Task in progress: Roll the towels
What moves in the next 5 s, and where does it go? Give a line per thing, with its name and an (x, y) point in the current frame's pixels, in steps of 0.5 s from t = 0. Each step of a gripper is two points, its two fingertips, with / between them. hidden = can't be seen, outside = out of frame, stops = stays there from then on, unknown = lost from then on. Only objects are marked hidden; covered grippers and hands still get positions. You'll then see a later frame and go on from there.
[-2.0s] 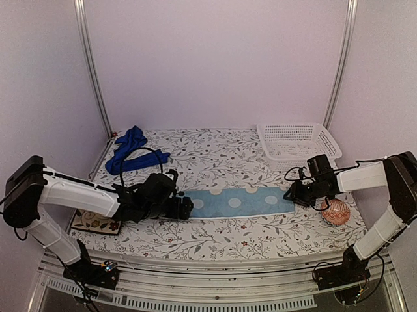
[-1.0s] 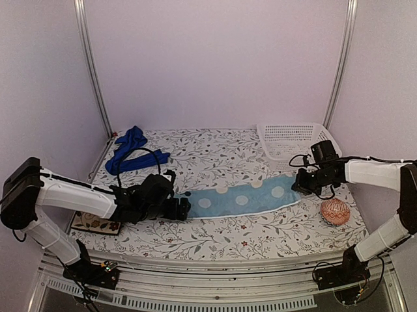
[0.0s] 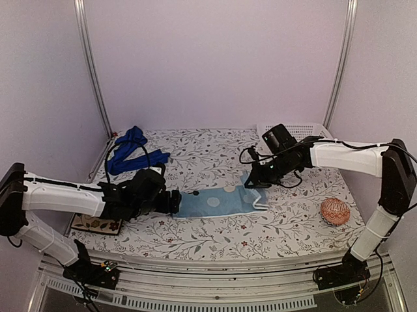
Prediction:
light blue polka-dot towel: (223, 201) (214, 201) (211, 201) stops
robot's left gripper: (156, 194)/(180, 197) (146, 193)/(171, 196) (144, 195)/(168, 198) (142, 196)/(167, 198) (141, 198)/(166, 200) (141, 199)/(165, 201) (151, 195)/(175, 197) (189, 187)/(209, 189) (185, 199)/(202, 201) (179, 205)/(197, 207) (178, 194)/(198, 197)
robot's right gripper: (246, 187)/(246, 187) (215, 188)/(215, 188) (204, 191)/(204, 191) (193, 193)/(194, 193) (190, 196)/(190, 196) (178, 196)/(185, 197) (196, 182)/(215, 183) (228, 180)/(244, 183) (227, 183)/(238, 187) (225, 187)/(236, 191) (224, 181)/(234, 185)

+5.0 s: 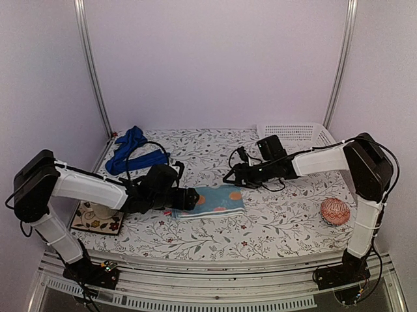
light blue polka-dot towel: (208, 202) (208, 202) (208, 202) (208, 202) (208, 202) (208, 202) (208, 202) (209, 201) (210, 198) (212, 190) (212, 189)
robot's left gripper: (178, 194)/(198, 197) (182, 187)/(201, 188) (178, 191)/(197, 193) (178, 175)/(201, 177) (187, 203)/(209, 209) (185, 208)/(207, 213) (188, 210)/(210, 215) (193, 225)/(215, 231) (179, 206)/(201, 208) (186, 178)/(206, 178) (179, 169)/(200, 170)
robot's right gripper: (224, 181)/(234, 185) (228, 200)/(239, 203) (230, 205)/(241, 207) (232, 181)/(244, 182) (235, 187)/(246, 190) (235, 192)/(245, 195) (232, 182)/(243, 186) (225, 169)/(237, 172) (224, 174)/(236, 177) (231, 187)/(243, 189) (239, 173)/(258, 166)

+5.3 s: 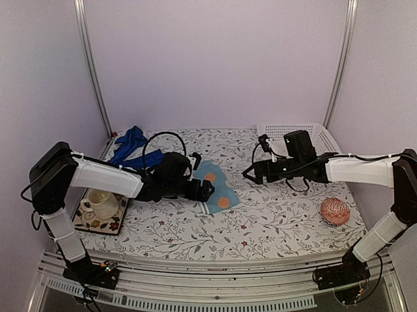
robot's left gripper: (191, 185)/(213, 189) (178, 196)/(200, 200) (171, 195)/(192, 205) (192, 202)/(205, 220) (207, 201)/(214, 217) (211, 203)/(216, 216) (210, 208)/(213, 215) (204, 215)/(204, 215) (200, 210)/(200, 210) (198, 212)/(198, 212) (197, 213)/(197, 213)
robot's right gripper: (243, 175)/(259, 171) (222, 202)/(237, 196) (214, 212)/(229, 206) (228, 186)/(245, 176) (245, 183)/(262, 173) (247, 179)/(264, 170) (247, 180)/(264, 170) (248, 188)/(264, 173) (240, 222)/(245, 193) (233, 227)/(231, 204) (224, 216)/(223, 199)

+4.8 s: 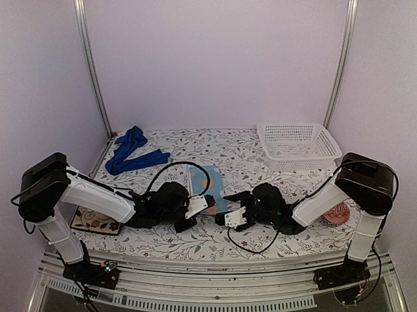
light blue polka-dot towel: (207, 190) (207, 190) (209, 194) (210, 198) stops
robot's left gripper: (197, 213)/(197, 213) (196, 213)/(196, 213) (185, 191)/(199, 216) (187, 207)/(198, 232) (194, 212)/(204, 235) (200, 213)/(206, 229) (202, 217)/(204, 223) (201, 217)/(203, 223) (198, 214)/(203, 222) (198, 208)/(201, 212) (198, 208)/(201, 211)
robot's right gripper: (226, 218)/(225, 198) (223, 211)/(222, 204) (224, 213)/(223, 213) (223, 220)/(223, 220) (228, 223)/(228, 222) (230, 220)/(230, 219) (230, 221)/(230, 221) (229, 220)/(229, 219) (228, 218)/(229, 218) stops

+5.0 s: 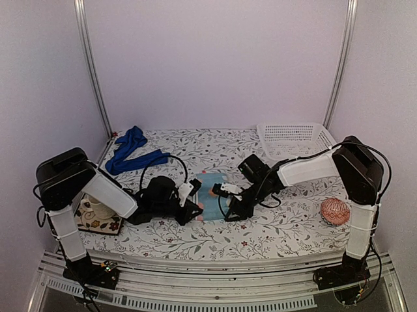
robot's left gripper: (198, 208)/(201, 211) (199, 206)/(201, 208) (200, 206)/(201, 207) (199, 206)/(200, 208) (198, 206)/(200, 207) (198, 203)/(204, 211) (207, 206)/(212, 217) (209, 209)/(211, 214) (207, 216)/(207, 217) stops
robot's right gripper: (227, 219)/(229, 214) (236, 215)/(241, 205) (237, 205)/(239, 198) (230, 203)/(230, 202) (226, 203)/(227, 202) (227, 205)/(228, 204) (228, 206)/(228, 205) (227, 207)/(228, 205) (234, 208)/(237, 201) (239, 228)/(238, 209) (234, 226)/(232, 208)

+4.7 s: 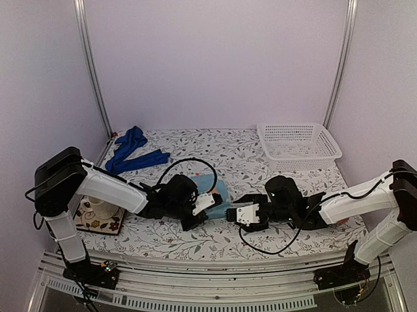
light blue polka-dot towel: (208, 198) (208, 200) (208, 203) (208, 204) (209, 209) stops
robot's left gripper: (206, 217)/(206, 217) (204, 220)/(204, 220) (204, 224)/(204, 224) (197, 217)/(200, 226) (189, 210)/(197, 227) (197, 214)/(204, 234) (204, 228)/(209, 245) (204, 229)/(208, 244) (206, 225)/(210, 239) (207, 230)/(208, 233) (205, 229)/(205, 230)
robot's right gripper: (235, 223)/(234, 203) (231, 225)/(227, 208) (226, 220)/(224, 211) (221, 219)/(221, 218) (220, 226)/(219, 225) (223, 231)/(223, 230) (226, 228)/(225, 227) (227, 227)/(227, 227) (228, 227)/(228, 227) (228, 227)/(228, 226) (237, 218)/(238, 205)

